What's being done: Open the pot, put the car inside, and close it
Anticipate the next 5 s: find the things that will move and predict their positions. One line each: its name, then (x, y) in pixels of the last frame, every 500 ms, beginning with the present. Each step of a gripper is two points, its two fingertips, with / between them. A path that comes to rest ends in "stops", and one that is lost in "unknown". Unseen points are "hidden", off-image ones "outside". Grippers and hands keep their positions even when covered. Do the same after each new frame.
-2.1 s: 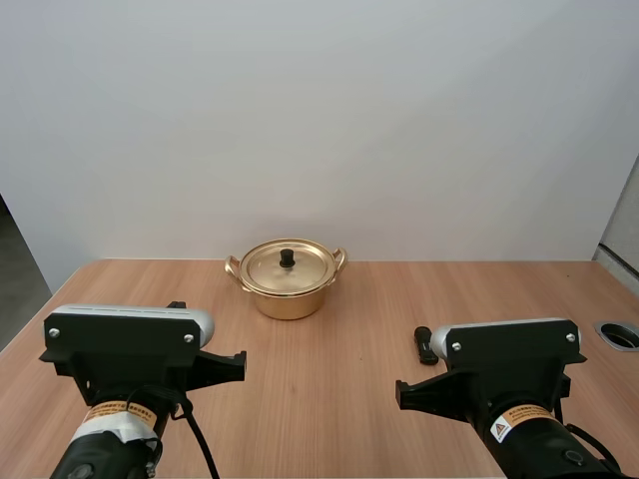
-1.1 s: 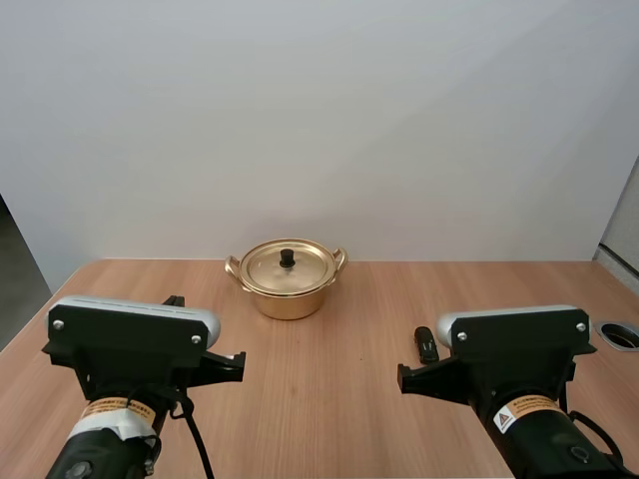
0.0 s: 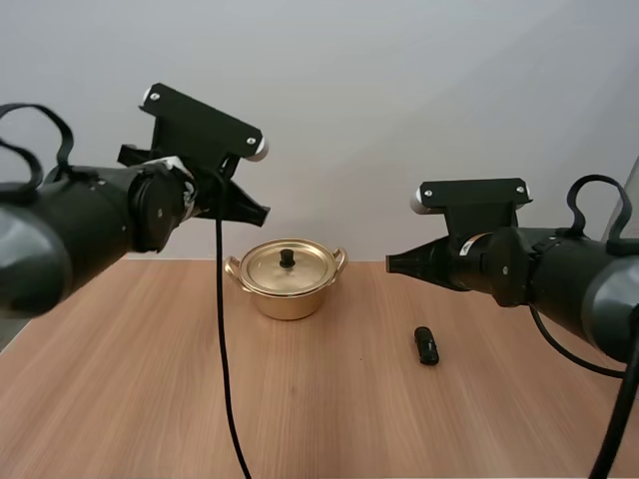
gold pot lid with black knob: (288, 266) (288, 266) (288, 266) (288, 266) (288, 266) (284, 256) (275, 155) (268, 92) (260, 56) (248, 25) (231, 0)
black toy car: (426, 345) (426, 345) (426, 345) (426, 345) (426, 345) (426, 345) (426, 345) (426, 345) (421, 308) (387, 276) (308, 249)
robot's left gripper: (223, 179)/(223, 179) (251, 209)/(269, 217) (283, 222)/(307, 233) (285, 242)/(310, 252) (282, 258)/(305, 267) (285, 243)/(298, 248) (277, 140)/(292, 147) (269, 77)/(286, 84) (263, 55)/(282, 63) outside outside
robot's right gripper: (438, 260)/(438, 260) (419, 267)/(445, 263) (409, 280)/(444, 274) (409, 280)/(444, 274) (409, 282)/(444, 275) (407, 298)/(442, 292) (408, 334)/(441, 329) (414, 347)/(446, 343) (418, 351)/(439, 348) (377, 244)/(396, 238) (300, 255)/(315, 246)

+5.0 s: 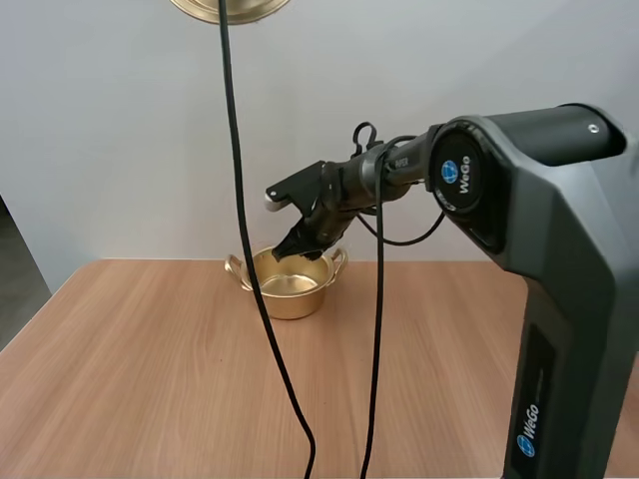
gold pot lid with black knob: (231, 0) (221, 0) (246, 83) (272, 166) (286, 220) (288, 248) (279, 256) (289, 261) (289, 266) stops
black toy car: (308, 249) (298, 284) (297, 286) (296, 287) (296, 287) (296, 287) (296, 287) (296, 287) hidden hidden hidden
robot's left gripper: outside outside outside (293, 131)/(310, 136) (290, 214)/(304, 220) (292, 234)/(305, 240) (284, 244)/(296, 248) (290, 247)/(303, 251) (282, 213)/(288, 215) (221, 103)/(221, 103) (198, 75)/(199, 75)
robot's right gripper: (300, 255)/(315, 246) (294, 283)/(318, 269) (360, 216)/(360, 216) (430, 172)/(430, 172) (433, 160)/(433, 160) (433, 160)/(433, 160) (433, 159)/(433, 159) (433, 159)/(433, 159) (432, 150)/(432, 150) (432, 123)/(432, 123) (447, 169)/(447, 169)

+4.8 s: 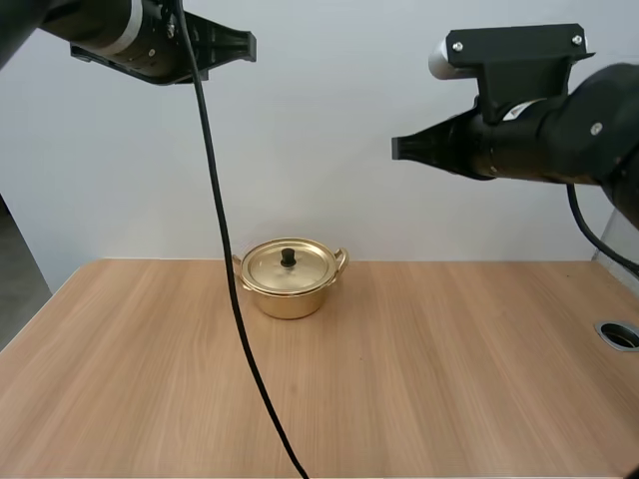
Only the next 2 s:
robot's left gripper: (207, 68)/(207, 68) (178, 76)/(179, 76) (134, 128)/(134, 128) (163, 269)/(164, 269) (187, 326)/(187, 326)
robot's right gripper: (444, 143)/(444, 143) (450, 187)/(450, 187) (466, 252)/(466, 252) (461, 309)/(461, 309) (456, 352)/(456, 352)

